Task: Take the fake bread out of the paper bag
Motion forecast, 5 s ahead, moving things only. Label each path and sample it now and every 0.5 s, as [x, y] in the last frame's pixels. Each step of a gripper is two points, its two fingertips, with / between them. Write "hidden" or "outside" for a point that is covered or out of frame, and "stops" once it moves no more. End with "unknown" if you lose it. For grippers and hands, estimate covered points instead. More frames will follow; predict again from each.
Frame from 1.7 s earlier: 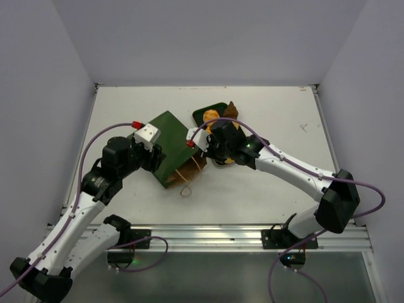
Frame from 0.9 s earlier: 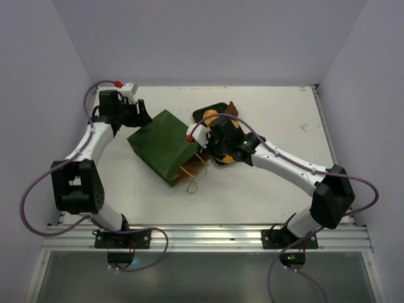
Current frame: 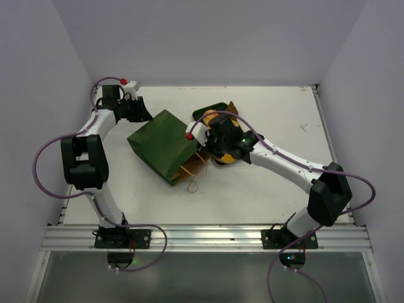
green paper bag: [168, 148] [168, 148] [168, 148] [168, 148] [172, 141] [163, 142] [155, 143] [148, 142] [150, 134] [154, 139] [159, 149]
metal tongs: hidden hidden hidden hidden hidden hidden hidden [187, 156] [186, 150] stops
robot's left gripper: [148, 118]/[152, 118] [147, 118]/[153, 118] [151, 120]/[152, 120] [151, 117]/[151, 117] [152, 118]/[152, 118] [138, 116]/[138, 116] [140, 122]/[140, 122] [137, 112]/[137, 112] [139, 105]/[139, 105] [142, 110]/[142, 110] [141, 123]/[150, 121]
robot's right gripper: [208, 151]/[210, 146] [208, 151]/[210, 146] [208, 151]/[210, 146] [208, 151]/[210, 146] [211, 150]/[213, 146] [211, 150]/[213, 146] [204, 156]/[205, 152] [187, 157]/[187, 153] [186, 151]/[188, 147] [188, 147]/[189, 143] [187, 151]/[189, 147]

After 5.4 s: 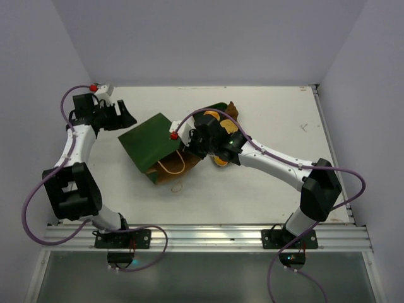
green paper bag: [158, 148] [158, 134] [160, 137] [162, 146] [162, 147] [160, 147] [162, 141] [159, 129] [158, 127] [157, 127] [155, 131]
robot's left gripper: [123, 123]/[136, 121] [126, 138]/[135, 134] [120, 133]/[132, 129] [121, 135]/[131, 130] [124, 135]/[133, 131] [124, 131]/[131, 129] [130, 130]/[130, 130] [125, 117]/[125, 117] [124, 116]/[124, 116] [123, 124]/[124, 124] [110, 116]/[118, 113]
robot's right gripper: [188, 151]/[189, 147] [188, 151]/[189, 147] [188, 151]/[190, 148] [190, 155]/[191, 151] [192, 155]/[193, 152] [192, 156]/[193, 153] [192, 155]/[194, 151] [192, 153]/[194, 149] [197, 152]/[199, 149] [203, 150]/[204, 147] [204, 149]/[206, 145]

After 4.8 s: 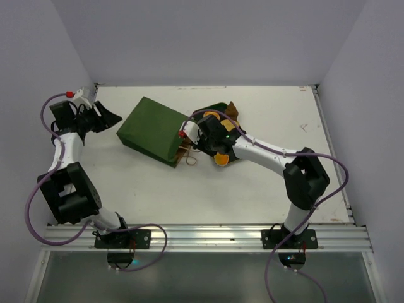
green paper bag: [155, 131] [155, 131] [155, 131] [155, 131] [154, 130] [153, 130] [158, 125] [163, 123] [165, 126] [168, 128] [169, 129]
metal tongs: [191, 146] [196, 145] [197, 146] [203, 145] [205, 146] [206, 147] [206, 143] [205, 142] [203, 147] [201, 152] [201, 154]
robot's left gripper: [113, 121]/[121, 118] [133, 109]/[145, 111] [165, 149]/[181, 161] [167, 149]/[184, 159] [164, 148]/[181, 155] [166, 146]/[167, 147] [166, 140]/[166, 140] [164, 144]/[164, 144] [168, 146]/[168, 146] stops

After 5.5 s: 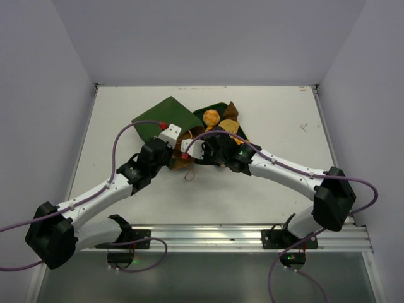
green paper bag: [169, 129] [169, 129] [169, 129] [167, 129] [165, 129] [160, 127] [158, 126] [157, 122] [157, 118] stops
round golden fake bread: [177, 134] [177, 134] [177, 134] [178, 136] [178, 138] [179, 142] [182, 143] [188, 139] [203, 131] [221, 124] [226, 124]
metal tongs: [201, 154] [197, 154] [196, 153] [200, 152] [203, 151] [205, 153] [209, 154] [216, 151] [229, 145] [244, 138] [248, 136]
robot's left gripper: [169, 148]/[169, 148] [169, 148]/[169, 148] [169, 148]/[169, 148] [169, 148]/[169, 148] [166, 146]/[166, 146] [161, 146]/[161, 146] [159, 142]/[159, 142] [160, 137]/[160, 137] [161, 131]/[161, 131] [159, 128]/[159, 128] [156, 128]/[156, 128]
robot's right gripper: [208, 156]/[209, 146] [208, 159]/[209, 148] [210, 159]/[211, 148] [210, 156]/[211, 150] [211, 153]/[212, 147] [212, 157]/[213, 152] [214, 157]/[215, 152] [219, 156]/[220, 150] [232, 149]/[234, 144] [251, 141]/[254, 137] [249, 141]/[251, 137]

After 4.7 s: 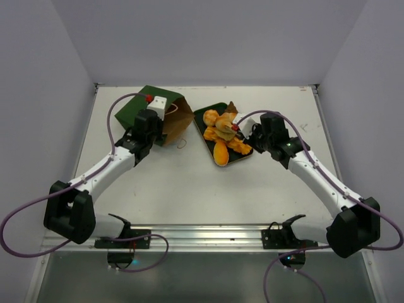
green paper bag: [156, 116] [155, 118] [155, 118] [158, 114] [140, 90] [142, 85] [129, 92] [125, 94] [122, 94] stops
metal tongs: [248, 136] [247, 136] [247, 136] [247, 136] [247, 136] [247, 136] [248, 136] [255, 134] [271, 135] [280, 142] [278, 148]
robot's left gripper: [157, 126]/[157, 126] [156, 130]/[156, 130] [155, 130]/[155, 130] [153, 126]/[153, 126] [125, 96]/[125, 96] [128, 90]/[129, 89] [117, 89]/[128, 83] [103, 82]/[119, 75] [104, 94]/[123, 89] [124, 122]/[142, 123] [140, 142]/[157, 147]
robot's right gripper: [250, 142]/[253, 137] [248, 142]/[252, 136] [246, 142]/[251, 134] [245, 140]/[250, 133] [243, 139]/[248, 132] [242, 141]/[247, 134] [244, 140]/[249, 133] [248, 138]/[253, 132] [267, 133]/[273, 129] [274, 151]/[285, 147] [281, 140]/[303, 134]

